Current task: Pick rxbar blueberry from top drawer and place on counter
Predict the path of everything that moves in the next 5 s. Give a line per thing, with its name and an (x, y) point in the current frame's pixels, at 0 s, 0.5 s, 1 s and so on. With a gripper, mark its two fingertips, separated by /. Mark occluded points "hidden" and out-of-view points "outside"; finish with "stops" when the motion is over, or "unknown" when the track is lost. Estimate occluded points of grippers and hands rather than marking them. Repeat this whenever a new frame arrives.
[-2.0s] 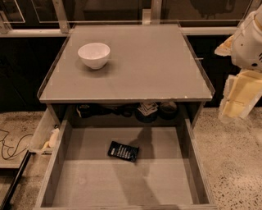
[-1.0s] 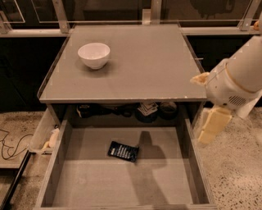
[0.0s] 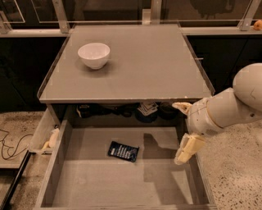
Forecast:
robot gripper with yellow fingers: (172, 105)/(178, 162) (163, 113)/(166, 168) (153, 121)/(154, 173) (144, 126)/(142, 176) (141, 128)/(137, 177) (139, 130)/(135, 177) (137, 132)/(132, 178) (134, 133)/(128, 178) (132, 135)/(126, 175) (130, 139)/(124, 171) (127, 144)/(123, 167)

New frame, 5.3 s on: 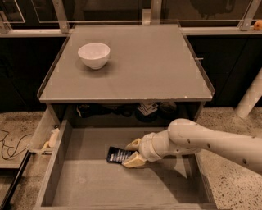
dark blue rxbar snack bar: (122, 156) (122, 156) (123, 157) (129, 152) (136, 142) (153, 114) (160, 101) (161, 90) (161, 69) (151, 65) (147, 64)
robot gripper with yellow fingers: (125, 148)/(122, 164) (126, 148)/(123, 164) (127, 149)/(124, 165) (131, 143)/(129, 160) (137, 133)/(136, 151) (156, 104)/(153, 124) (162, 90)/(159, 110) (163, 79)/(160, 99) (166, 60)/(163, 77) (157, 56)/(153, 72) (153, 56)/(148, 70)

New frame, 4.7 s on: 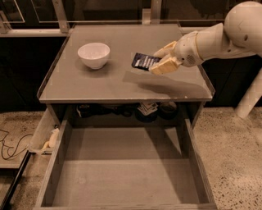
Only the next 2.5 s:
dark blue rxbar snack bar: (148, 63) (147, 64) (147, 64) (148, 66) (150, 71) (151, 75)
robot gripper with yellow fingers: (154, 55)/(149, 70) (153, 56)/(148, 70) (153, 57)/(148, 70) (155, 54)/(148, 72) (162, 47)/(148, 78) (166, 42)/(149, 81)

